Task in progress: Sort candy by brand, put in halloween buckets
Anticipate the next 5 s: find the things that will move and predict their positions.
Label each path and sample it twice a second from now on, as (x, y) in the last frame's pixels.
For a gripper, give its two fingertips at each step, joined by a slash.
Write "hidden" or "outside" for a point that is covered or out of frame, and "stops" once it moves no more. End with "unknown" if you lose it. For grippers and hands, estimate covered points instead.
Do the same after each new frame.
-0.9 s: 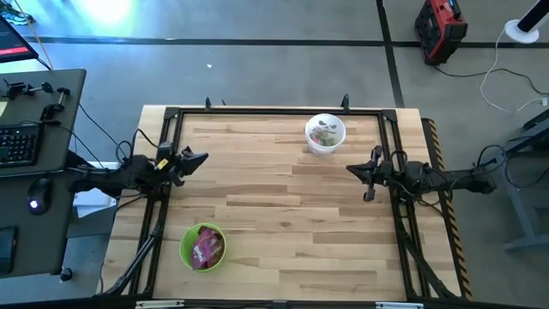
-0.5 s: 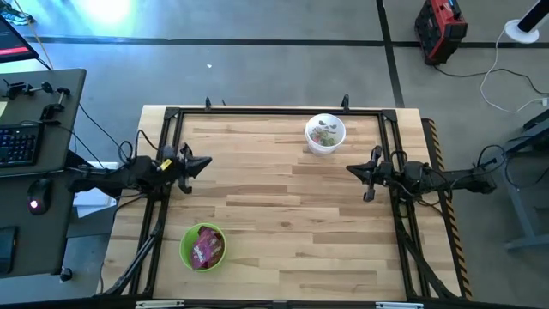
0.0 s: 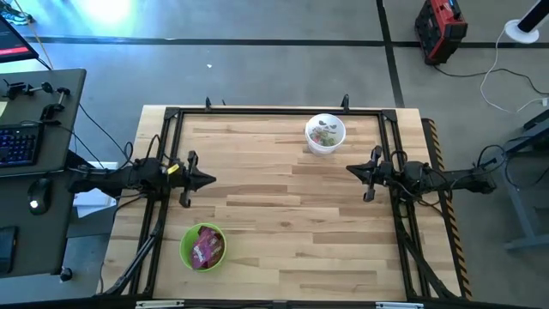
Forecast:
robot's right gripper: (346, 167)/(346, 167) (346, 167)/(346, 167) (346, 167)/(346, 167) (346, 169)/(346, 169) (345, 181)/(345, 181) stops

